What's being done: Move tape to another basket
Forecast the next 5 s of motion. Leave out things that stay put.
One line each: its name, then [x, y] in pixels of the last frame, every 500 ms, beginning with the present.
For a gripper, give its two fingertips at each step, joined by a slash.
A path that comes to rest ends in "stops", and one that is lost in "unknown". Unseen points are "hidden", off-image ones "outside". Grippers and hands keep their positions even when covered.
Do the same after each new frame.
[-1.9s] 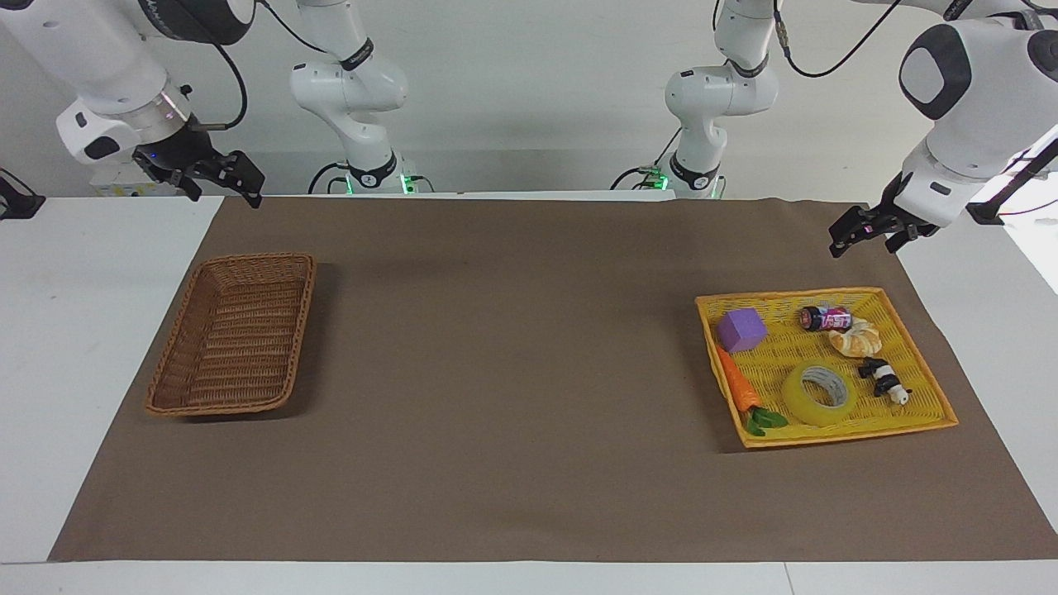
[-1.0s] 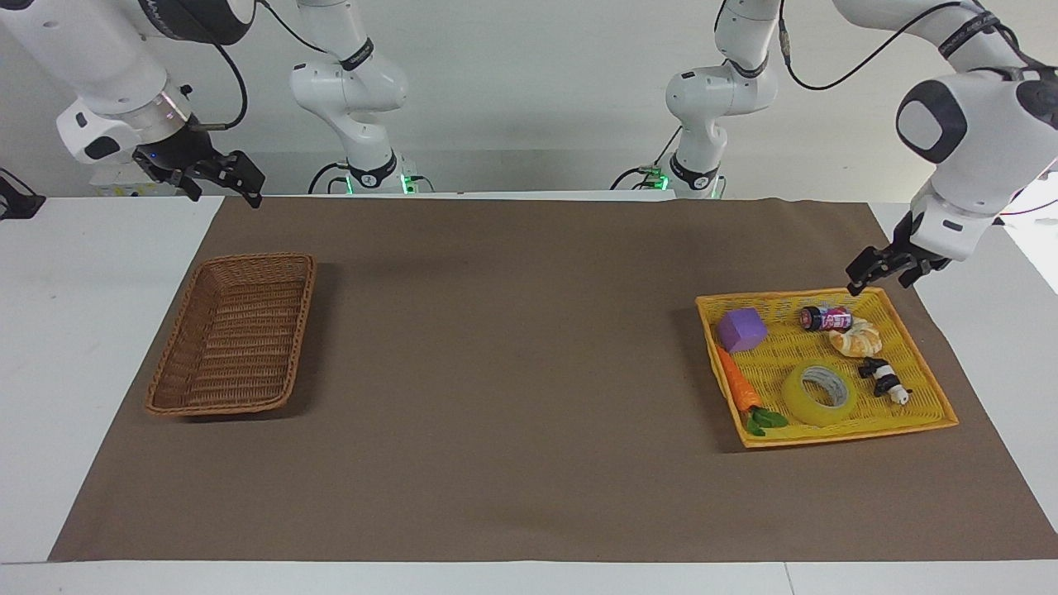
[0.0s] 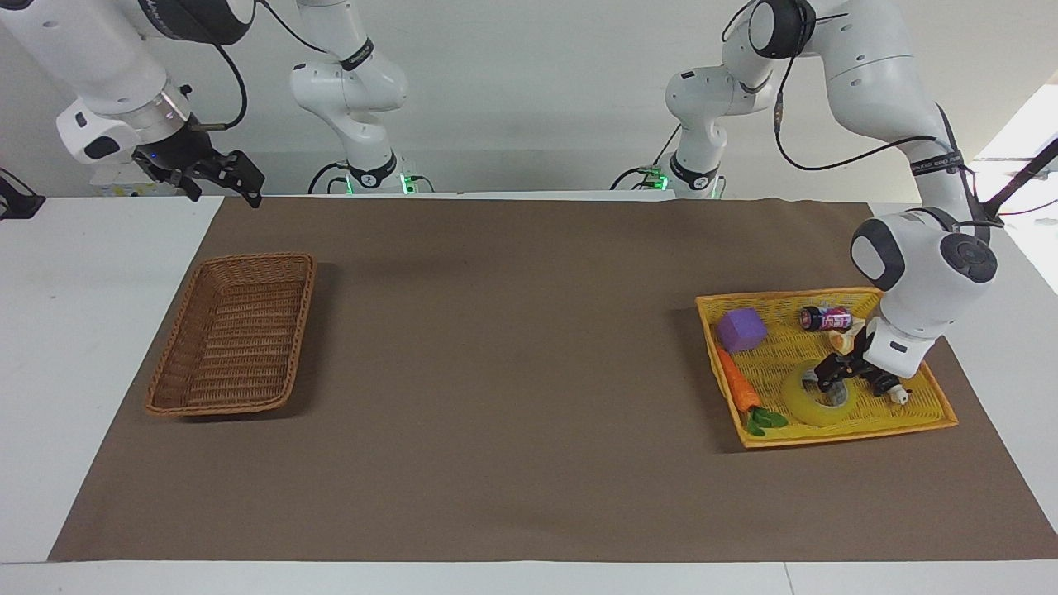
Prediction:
yellow tape roll: [818, 393] [818, 393] [818, 393] [815, 392] [821, 383] [693, 350] [593, 336] [593, 336] [589, 334] [557, 315] [548, 310]
robot's left gripper: [825, 389]/[869, 381] [821, 392]/[860, 384] [823, 393]/[848, 388] [826, 393]/[839, 390] [833, 387]/[842, 384] [714, 353]/[724, 351] [608, 340]/[618, 338] [607, 340]/[617, 337] [604, 339]/[615, 336] [561, 316]/[571, 315] [563, 317]/[573, 316]
robot's right gripper: [199, 196]/[255, 203] [199, 196]/[255, 203] [199, 196]/[255, 203] [199, 196]/[255, 203] [199, 196]/[255, 203] [198, 198]/[255, 204] [280, 224]/[322, 209] [403, 310]/[424, 298] [432, 324]/[454, 313] [480, 331]/[503, 318] [490, 325]/[513, 312]

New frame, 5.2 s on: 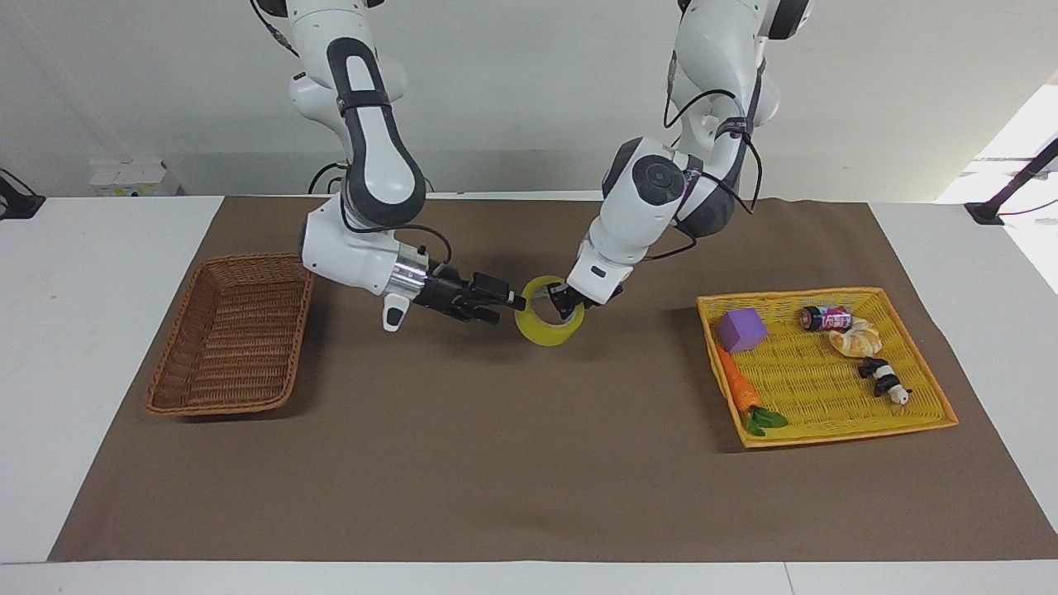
yellow tape roll: [549, 311] [549, 311] [550, 311] [551, 308] [517, 310] [374, 310] [259, 291] [239, 303] [235, 310] [226, 321] [220, 324]
robot's left gripper: [563, 317]/[573, 316] [563, 317]/[573, 315] [564, 317]/[574, 316] [565, 315]/[577, 313] [691, 296]/[730, 281] [873, 296]/[910, 283] [903, 291]/[938, 277] [893, 272]/[940, 258] [871, 242]/[927, 232] [851, 241]/[904, 234] [855, 240]/[906, 233]
robot's right gripper: [499, 319]/[523, 306] [512, 311]/[538, 298] [522, 309]/[538, 301] [524, 305]/[538, 297] [506, 311]/[522, 302] [334, 315]/[347, 303] [217, 288]/[227, 274] [214, 308]/[224, 294] [211, 312]/[222, 298] [182, 317]/[212, 294] [151, 275]/[204, 256]

